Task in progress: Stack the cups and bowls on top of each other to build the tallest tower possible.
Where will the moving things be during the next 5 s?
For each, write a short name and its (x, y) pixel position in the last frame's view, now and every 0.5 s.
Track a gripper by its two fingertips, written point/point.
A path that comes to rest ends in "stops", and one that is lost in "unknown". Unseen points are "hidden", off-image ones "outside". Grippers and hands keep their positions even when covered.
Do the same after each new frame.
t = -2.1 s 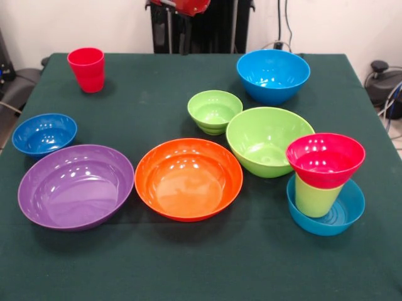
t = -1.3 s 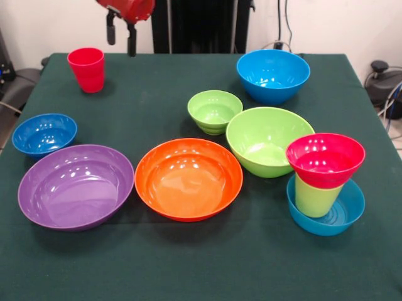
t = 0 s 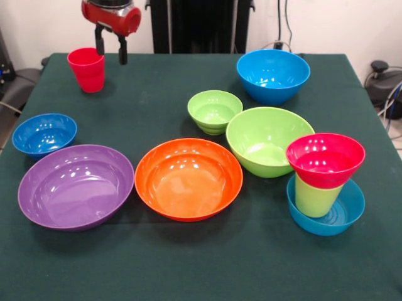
red cup: (87, 70) (87, 70) (87, 70) (87, 70) (87, 70) (89, 69) (96, 67) (95, 64) (88, 60) (80, 58) (103, 30)
gripper: (120, 62)/(104, 55) (123, 64)/(107, 58) (125, 64)/(109, 58) (121, 63)/(104, 57) (115, 62)/(99, 55) (119, 62)/(102, 57) (124, 64)/(107, 59) (121, 62)/(106, 58) (106, 58)/(106, 58) (99, 58)/(99, 58) (119, 30)/(119, 30)

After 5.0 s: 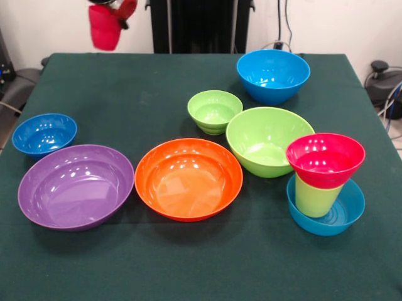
red cup: (105, 28) (129, 36) (173, 57) (224, 72) (267, 89) (288, 114) (297, 130) (305, 127) (305, 123) (304, 124) (314, 124)
pink bowl: (325, 161) (325, 161) (325, 161) (325, 161) (325, 161) (323, 159) (319, 155) (327, 155) stops
gripper: (124, 25)/(124, 25) (149, 33)/(149, 33) (195, 55)/(195, 55) (249, 61)/(249, 61) (296, 81)/(296, 81) (317, 112)/(317, 112) (322, 127)/(322, 127) (335, 120)/(335, 120) (331, 119)/(331, 119) (329, 121)/(329, 121) (352, 117)/(352, 117)

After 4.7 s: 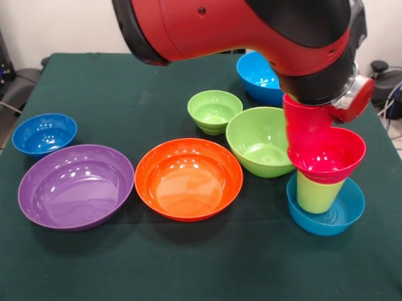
red cup: (308, 125) (318, 123) (317, 128) (304, 139) (303, 141) (305, 142) (307, 145) (308, 146) stops
pink bowl: (327, 155) (327, 155) (323, 155) (313, 156) (307, 157) (306, 157) (307, 156) (309, 158) (311, 158) (312, 159) (314, 159)
light green cup: (319, 186) (319, 186) (317, 186) (314, 186) (311, 187) (311, 187) (311, 187) (312, 189) stops
gripper: (335, 120)/(335, 120) (356, 116)/(356, 116) (344, 125)/(344, 125) (328, 139)/(328, 139) (328, 140)/(328, 140) (330, 141)/(330, 141) (332, 142)/(332, 142) (334, 145)/(334, 145) stops

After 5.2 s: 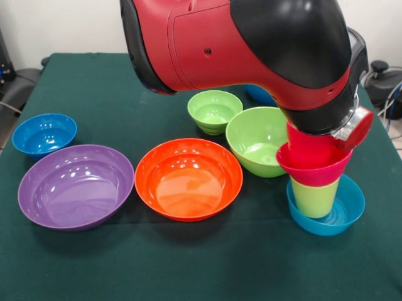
red cup: (310, 147) (312, 147) (315, 149) (317, 149) (317, 151) (320, 152) stops
pink bowl: (314, 159) (318, 161) (322, 162) stops
gripper: (337, 145)/(337, 145) (340, 144)/(340, 144) (344, 145)/(344, 145) (344, 144)/(344, 144) (356, 152)/(332, 138) (355, 151)/(331, 137) (357, 149)/(332, 135) (368, 134)/(340, 120) (355, 115)/(327, 101) (321, 76)/(298, 62) (273, 68)/(254, 54)

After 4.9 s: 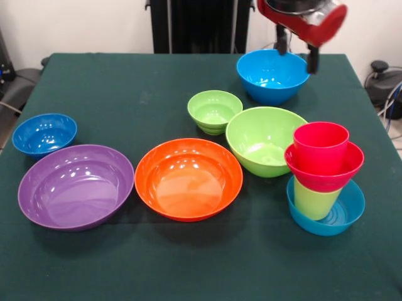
small dark blue bowl: (45, 137) (45, 137) (45, 137) (45, 137) (45, 137) (45, 137) (45, 137) (34, 137) (30, 137) stops
gripper: (317, 74)/(295, 59) (264, 68)/(246, 54) (191, 76)/(177, 63) (98, 78)/(85, 66) (73, 95)/(54, 87) (115, 118)/(93, 114) (124, 131)/(101, 129) (102, 132)/(80, 131) (89, 129)/(67, 128) (96, 129)/(74, 128) (99, 122)/(77, 122)

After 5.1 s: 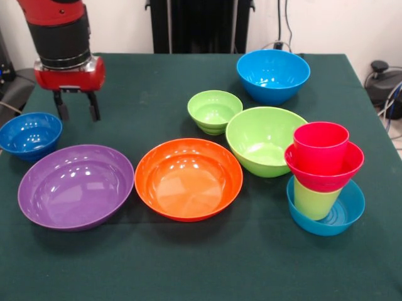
small dark blue bowl: (30, 137) (30, 137) (30, 137) (30, 137) (35, 136) (39, 136) (46, 124) (75, 88) (129, 63) (163, 46) (184, 59)
gripper: (94, 120)/(72, 119) (73, 115)/(51, 114) (70, 123)/(47, 122) (78, 133)/(56, 133) (78, 136)/(67, 136) (71, 133)/(71, 133) (76, 117)/(76, 117) (104, 82)/(104, 82) (158, 62)/(158, 62) (194, 48)/(194, 48) (215, 59)/(215, 59)

